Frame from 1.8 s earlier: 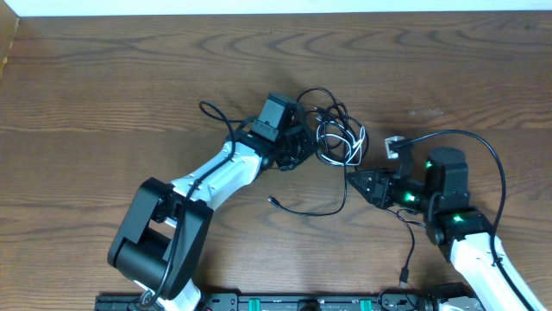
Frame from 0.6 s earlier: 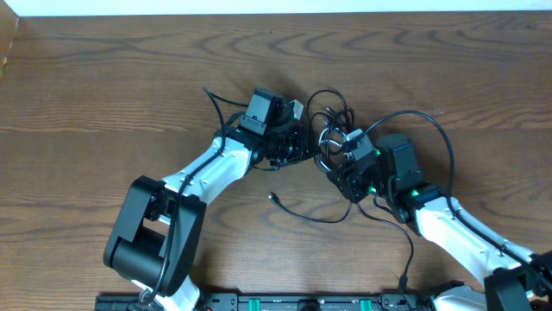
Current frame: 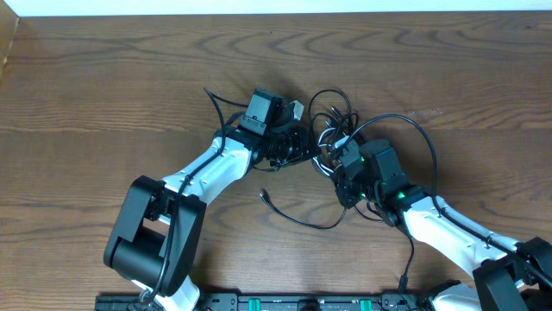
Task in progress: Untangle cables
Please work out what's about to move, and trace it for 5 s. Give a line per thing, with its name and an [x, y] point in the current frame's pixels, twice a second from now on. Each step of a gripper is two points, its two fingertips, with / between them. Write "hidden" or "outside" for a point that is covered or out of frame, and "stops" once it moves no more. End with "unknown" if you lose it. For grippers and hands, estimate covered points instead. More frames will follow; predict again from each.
black cable: [335, 155] [330, 168] [325, 177] [321, 185] [322, 183] [322, 182] [321, 183] [321, 183] [321, 183] [319, 181] [326, 185]
white cable: [327, 151] [324, 166] [317, 183] [306, 201] [310, 196] [308, 195] [308, 197] [307, 200] [305, 200] [310, 204] [328, 199]
robot's left gripper: [317, 153]/[320, 152] [310, 155]/[326, 149] [314, 153]/[320, 150] [299, 160]/[300, 160] [312, 153]/[313, 153] [313, 153]/[314, 153] [313, 153]/[314, 153] [313, 154]/[314, 154] [313, 154]/[314, 154] [299, 159]/[328, 148] [295, 157]/[322, 142]
robot's right gripper: [331, 176]/[331, 176] [315, 163]/[315, 163] [326, 158]/[326, 158] [413, 112]/[414, 112] [354, 149]/[365, 142] [306, 182]/[319, 173] [296, 187]/[310, 179] [299, 176]/[305, 173] [302, 176]/[302, 176] [298, 174]/[298, 174] [322, 166]/[322, 166]

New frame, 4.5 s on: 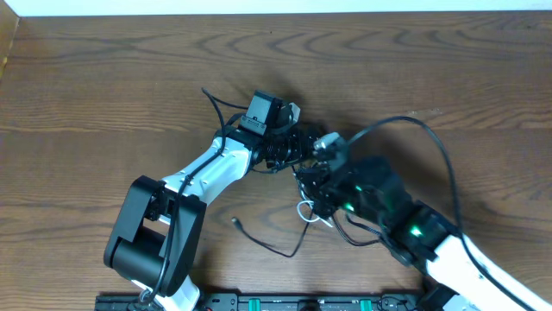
black cable: [319, 181] [326, 185] [322, 192] [306, 202] [305, 202] [305, 203] [309, 177] [309, 157] [306, 155] stops
white cable: [310, 204] [328, 199] [328, 202] [308, 216] [305, 217] [306, 217] [307, 185] [308, 167] [302, 167] [292, 161] [290, 162]
robot's left gripper: [299, 159]/[328, 148] [295, 157]/[322, 142] [250, 135]/[263, 108] [263, 133]/[270, 114] [277, 146]/[297, 132] [274, 147]/[295, 132] [275, 149]/[293, 136] [298, 156]/[304, 153] [275, 149]/[283, 145] [265, 144]/[267, 143] [263, 152]/[264, 151]
robot's right gripper: [298, 174]/[298, 174] [322, 166]/[322, 166] [375, 136]/[375, 136] [325, 163]/[338, 160] [316, 194]/[334, 190] [314, 198]/[332, 193] [325, 168]/[325, 168] [321, 129]/[321, 129] [325, 142]/[325, 142] [344, 143]/[356, 140] [308, 145]/[324, 145]

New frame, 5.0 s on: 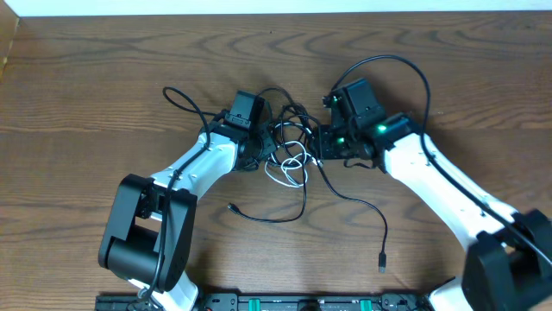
black cable: [304, 154] [304, 155] [309, 164] [313, 159] [316, 152] [309, 159] [303, 166] [299, 177] [297, 189] [295, 201] [300, 194]
white cable: [290, 162] [286, 166] [293, 175] [310, 172] [329, 168] [322, 176] [316, 185] [315, 191] [319, 195] [323, 200] [326, 194]
robot's left gripper: [263, 152]/[264, 151] [262, 153]/[264, 153] [262, 154]/[264, 153] [262, 155]/[263, 154] [261, 158]/[263, 158] [260, 149]/[262, 148] [244, 127]/[246, 127] [240, 128]/[245, 127] [239, 130]/[244, 128] [233, 129]/[239, 127] [215, 131]/[226, 125]
robot's right gripper: [308, 145]/[324, 145] [285, 152]/[300, 152] [304, 173]/[312, 173] [326, 170]/[337, 169] [341, 159]/[359, 156] [311, 140]/[324, 139] [300, 143]/[301, 143] [291, 206]/[292, 205] [300, 157]/[312, 149] [295, 202]/[300, 196] [310, 168]/[320, 163]

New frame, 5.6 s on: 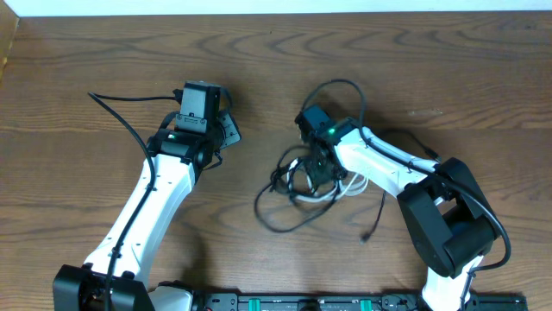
black cable: [307, 180] [304, 162] [302, 150] [302, 151] [300, 154] [288, 159] [297, 160] [308, 155] stops
white cable: [329, 185] [319, 163] [312, 149] [309, 149] [305, 150] [306, 145] [312, 153] [324, 156] stops
robot's left gripper: [216, 131]/[227, 126] [215, 136]/[226, 130] [214, 137]/[228, 130] [213, 137]/[228, 130] [213, 138]/[228, 131] [213, 141]/[228, 134] [211, 144]/[229, 136] [204, 148]/[236, 133] stops
robot's right gripper: [321, 176]/[327, 173] [299, 146]/[307, 141] [306, 140]/[319, 134] [310, 140]/[321, 135] [315, 144]/[315, 144] [312, 115]/[312, 115] [339, 126]/[339, 126] [390, 72]/[390, 72] [378, 105]/[389, 105] [338, 140]/[352, 141] [337, 148]/[351, 151]

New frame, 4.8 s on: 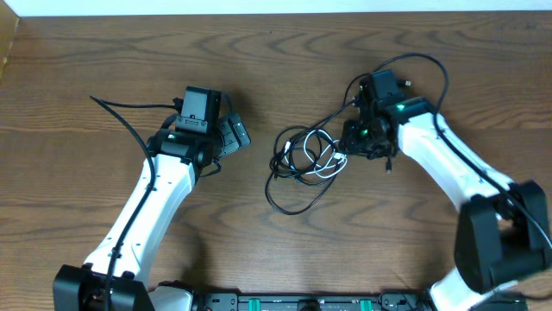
black cable: [310, 154] [307, 156] [325, 153] [345, 154] [329, 143] [323, 136] [312, 145] [313, 143] [321, 143] [326, 139] [320, 134]
white cable: [324, 156] [319, 155] [331, 138] [343, 120] [333, 97] [339, 110] [336, 110] [336, 90] [341, 90] [349, 90] [369, 98]
robot's left gripper: [202, 149]/[238, 131] [202, 149]/[238, 131] [202, 149]/[238, 131] [202, 149]/[238, 131] [201, 149]/[237, 131] [200, 149]/[237, 131] [218, 149]/[254, 131] [275, 132]/[307, 127] [311, 144]/[345, 152] [303, 146]/[311, 146] [282, 148]/[283, 147]
robot's right gripper: [340, 147]/[355, 149] [335, 141]/[335, 141] [336, 96]/[336, 96] [351, 79]/[351, 79] [335, 60]/[335, 60] [330, 90]/[330, 90] [345, 51]/[345, 51] [344, 64]/[344, 64] [347, 64]/[347, 64] [355, 66]/[355, 66] [415, 68]/[415, 68]

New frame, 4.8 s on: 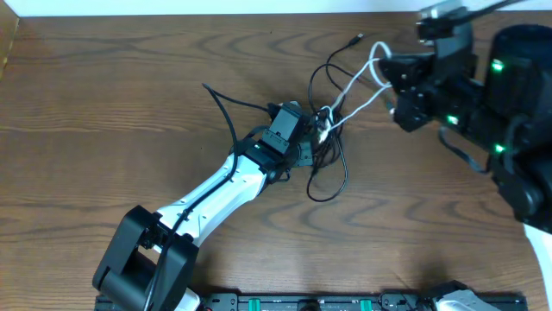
black cable: [326, 134] [311, 133] [297, 130] [285, 127] stops
white cable: [359, 90] [384, 111] [424, 113] [466, 109] hidden hidden hidden hidden hidden hidden hidden
robot's left gripper: [298, 147]/[299, 147] [262, 150]/[264, 149] [248, 149]/[249, 148] [229, 164]/[262, 141] [229, 163]/[262, 140] [230, 163]/[262, 140] [232, 159]/[263, 136] stops
robot's right gripper: [386, 62]/[386, 62] [477, 91]/[477, 91] [502, 92]/[503, 92] outside outside outside outside outside outside outside outside

